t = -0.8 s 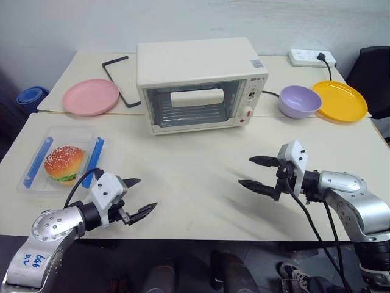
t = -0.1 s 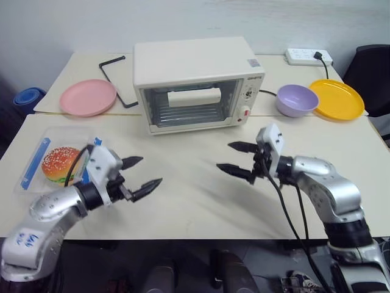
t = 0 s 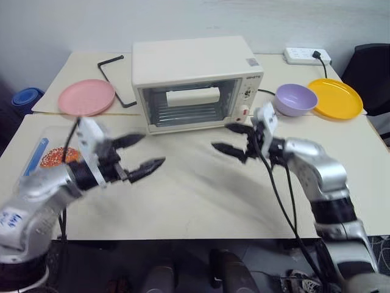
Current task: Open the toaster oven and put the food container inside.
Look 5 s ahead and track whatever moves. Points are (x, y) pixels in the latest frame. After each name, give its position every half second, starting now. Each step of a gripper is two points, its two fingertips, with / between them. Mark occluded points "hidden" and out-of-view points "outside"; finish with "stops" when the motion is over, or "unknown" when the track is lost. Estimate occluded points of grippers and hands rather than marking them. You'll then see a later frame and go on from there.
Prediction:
glass toaster oven door with white handle: (190, 104) (188, 103) (186, 113) (185, 124) (189, 137) (192, 149) (190, 153) stops
clear food container with blue clips: (57, 161) (51, 160) (47, 163) (47, 164) (51, 163) (55, 162) (53, 163) (58, 161) (58, 161) (57, 162) (53, 162)
toy hamburger: (62, 166) (56, 167) (53, 170) (53, 170) (56, 169) (59, 167) (57, 168) (62, 166) (62, 166) (60, 167) (57, 168)
left gripper: (146, 135)/(165, 159) (143, 109)/(163, 136) (137, 96)/(155, 116) (148, 105)/(155, 113) (155, 131)/(156, 134) (157, 152)/(158, 154) (124, 160)/(139, 165) (37, 206)/(68, 202) (22, 201)/(26, 206) (41, 185)/(41, 191) (47, 181)/(47, 186)
right gripper: (224, 126)/(211, 145) (218, 99)/(204, 116) (216, 115)/(204, 135) (215, 130)/(204, 151) (236, 150)/(227, 173) (246, 152)/(239, 180) (230, 144)/(227, 176) (205, 143)/(210, 175) (202, 145)/(208, 176) (208, 147)/(211, 177) (212, 147)/(213, 177)

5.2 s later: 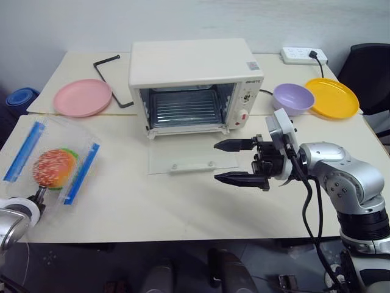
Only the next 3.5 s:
clear food container with blue clips: (52, 162) (112, 134) (185, 133) (186, 140) (188, 140) (185, 110) (181, 103) (179, 103)
toy hamburger: (55, 168) (109, 140) (177, 135) (183, 140) (185, 140) (182, 109) (180, 96) (177, 97)
left gripper: (46, 183)/(47, 186) (80, 143)/(79, 148) (153, 133)/(153, 137) (153, 115)/(153, 119) (162, 167)/(163, 170) (179, 131)/(179, 133) (158, 112)/(158, 114) (99, 129)/(112, 145)
right gripper: (213, 146)/(214, 177) (232, 148)/(230, 178) (238, 149)/(231, 177) (242, 149)/(230, 173) (214, 174)/(213, 176) (216, 134)/(215, 136) (221, 125)/(221, 127) (234, 178)/(233, 180)

